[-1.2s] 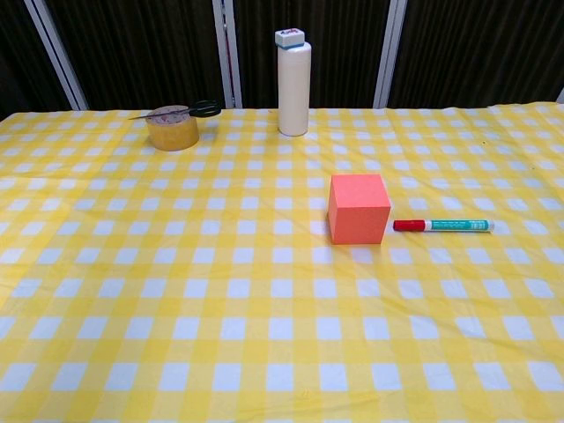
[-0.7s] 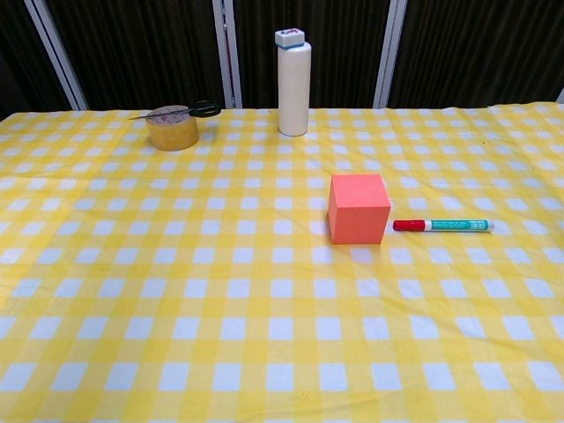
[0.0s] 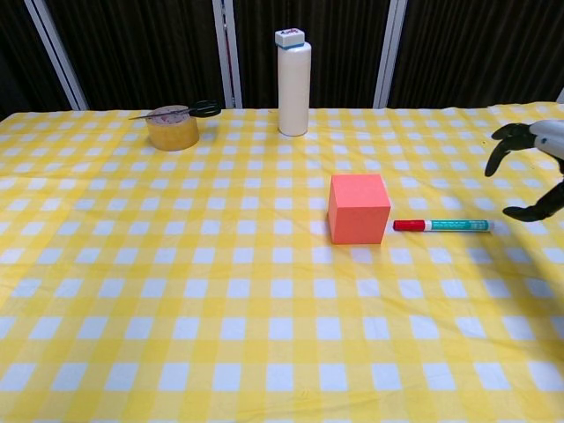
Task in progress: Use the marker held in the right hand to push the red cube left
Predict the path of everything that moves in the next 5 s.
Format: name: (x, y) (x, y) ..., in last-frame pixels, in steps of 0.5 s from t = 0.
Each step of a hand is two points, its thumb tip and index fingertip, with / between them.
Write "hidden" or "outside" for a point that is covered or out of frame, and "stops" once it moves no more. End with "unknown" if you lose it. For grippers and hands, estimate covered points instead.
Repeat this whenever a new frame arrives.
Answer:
red cube: (358, 209) (358, 209) (358, 209) (358, 209) (358, 209) (358, 209) (358, 209) (358, 209) (335, 208) (317, 209) (316, 209)
teal marker with red cap: (444, 226) (444, 226) (444, 226) (441, 223) (441, 214) (458, 188) (469, 194) (458, 207) (412, 212) (408, 211) (405, 211)
five-fingered robot hand: (504, 211)/(487, 174) (478, 220)/(468, 191) (471, 227)/(464, 200) (466, 230)/(465, 209) (465, 224)/(470, 211) (484, 197)/(487, 184) (495, 204)/(498, 191) (484, 217)/(487, 204) (438, 221)/(441, 208) (435, 219)/(437, 207) (432, 218)/(435, 206)

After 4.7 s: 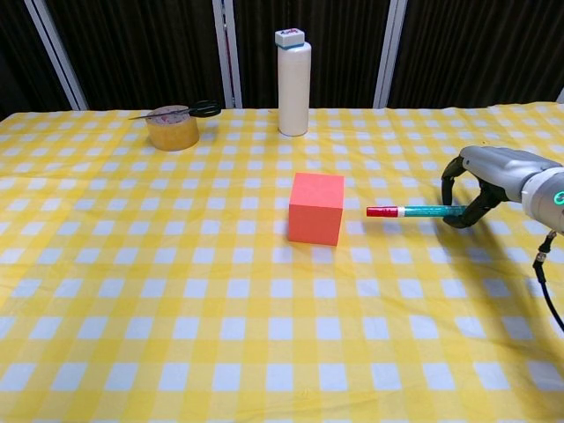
red cube: (316, 209) (316, 209) (265, 215) (258, 217) (252, 219) (225, 222) (179, 231) stops
teal marker with red cap: (417, 211) (397, 211) (337, 215) (354, 214) (347, 216) (301, 225) (262, 234) (313, 216) (408, 206) (432, 224) (447, 235)
five-fingered robot hand: (444, 219)/(447, 206) (424, 218)/(426, 205) (368, 222)/(370, 210) (383, 221)/(386, 209) (375, 223)/(379, 210) (332, 231)/(335, 217) (295, 239)/(298, 226) (344, 220)/(347, 207) (437, 207)/(438, 193) (469, 208)/(458, 187) (487, 208)/(471, 183)

